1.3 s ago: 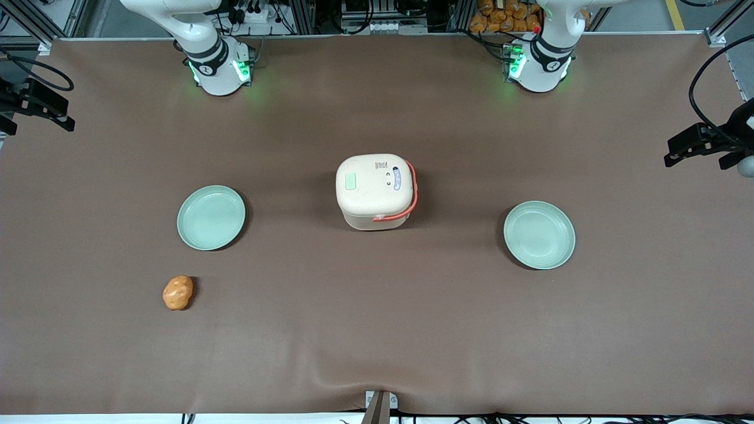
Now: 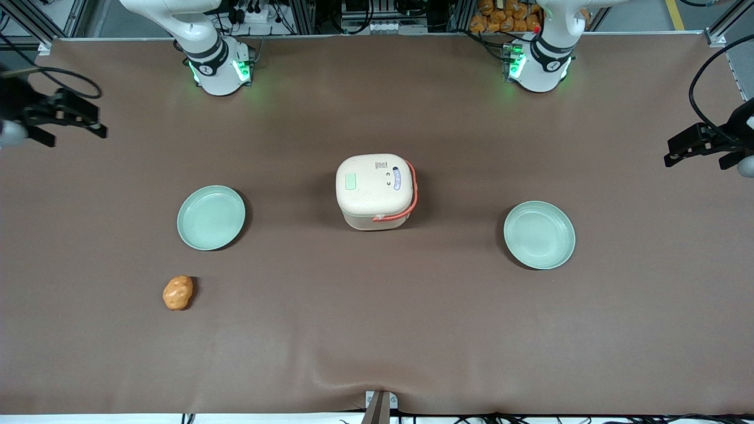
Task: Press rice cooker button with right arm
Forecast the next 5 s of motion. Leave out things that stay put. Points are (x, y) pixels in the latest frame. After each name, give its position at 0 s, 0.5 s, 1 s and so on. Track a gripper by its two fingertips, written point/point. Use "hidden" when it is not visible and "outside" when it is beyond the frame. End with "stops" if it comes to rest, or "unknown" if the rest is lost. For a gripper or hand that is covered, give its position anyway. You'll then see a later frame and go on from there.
gripper: (59, 143)/(107, 134) (141, 157)/(187, 145) (229, 145)/(275, 140) (285, 157)/(326, 154) (340, 166)/(349, 166) (343, 178)/(344, 178) (350, 183)/(351, 183) (353, 183)/(353, 183) (351, 182)/(352, 182) (302, 158)/(308, 158) (154, 134)/(196, 133)

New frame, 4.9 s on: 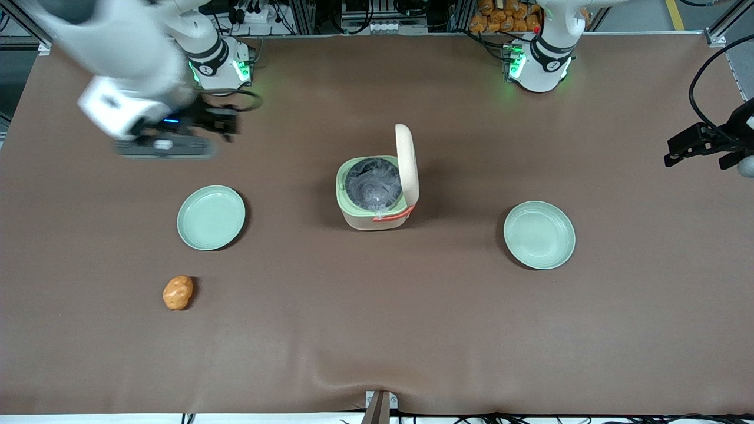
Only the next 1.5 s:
gripper: (194, 138)/(228, 138) (54, 136)/(106, 135) (34, 143)/(82, 142) (28, 121)/(77, 120)

